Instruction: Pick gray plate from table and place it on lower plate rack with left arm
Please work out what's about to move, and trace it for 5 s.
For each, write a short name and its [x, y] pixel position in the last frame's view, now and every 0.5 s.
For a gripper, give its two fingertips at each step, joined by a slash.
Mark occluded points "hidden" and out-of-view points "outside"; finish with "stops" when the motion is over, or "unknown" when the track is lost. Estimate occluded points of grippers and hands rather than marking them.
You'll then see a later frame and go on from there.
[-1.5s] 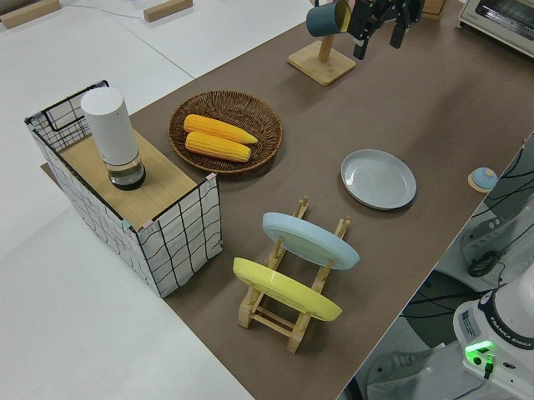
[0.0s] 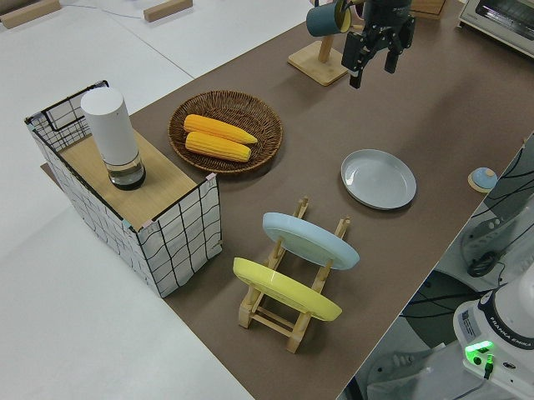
gray plate: [379, 179] [379, 179] [379, 179] [379, 179] [379, 179] [377, 177] [375, 174] [377, 163] [381, 146] [385, 128] [393, 110]
black robot gripper: [355, 87]/[390, 72] [347, 123]/[380, 108] [339, 159]/[369, 144] [332, 188]/[361, 174] [330, 193]/[359, 179] [337, 190]/[355, 180] [343, 186]/[350, 181] [348, 172]/[351, 169] [352, 152]/[355, 148] [356, 132]/[360, 128] [362, 113]/[366, 109]

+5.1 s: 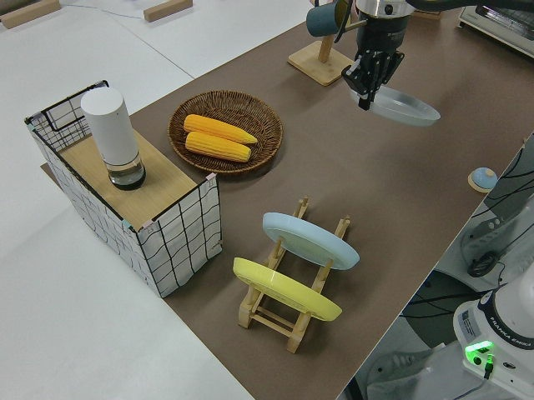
gray plate: [395, 105] [386, 108] [376, 112] [369, 123] [362, 133] [353, 149] [342, 169] [335, 182] [333, 189] [330, 197] [329, 201]
black robot gripper: [364, 108]/[368, 104] [356, 105]/[360, 101] [349, 103]/[353, 100] [347, 108]/[351, 106] [345, 113]/[348, 111] [340, 125]/[343, 124] [331, 146]/[335, 145] [327, 159]/[330, 159] [324, 168]/[328, 167] [322, 176]/[325, 176] [318, 166]/[325, 173]

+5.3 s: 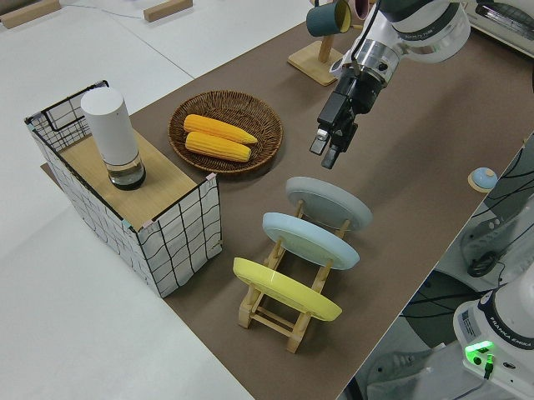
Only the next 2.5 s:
black robot gripper: [315, 152]/[326, 167] [333, 114]/[351, 117] [351, 76]/[376, 67] [352, 71]/[381, 61] [352, 67]/[386, 55] [352, 62]/[390, 50]

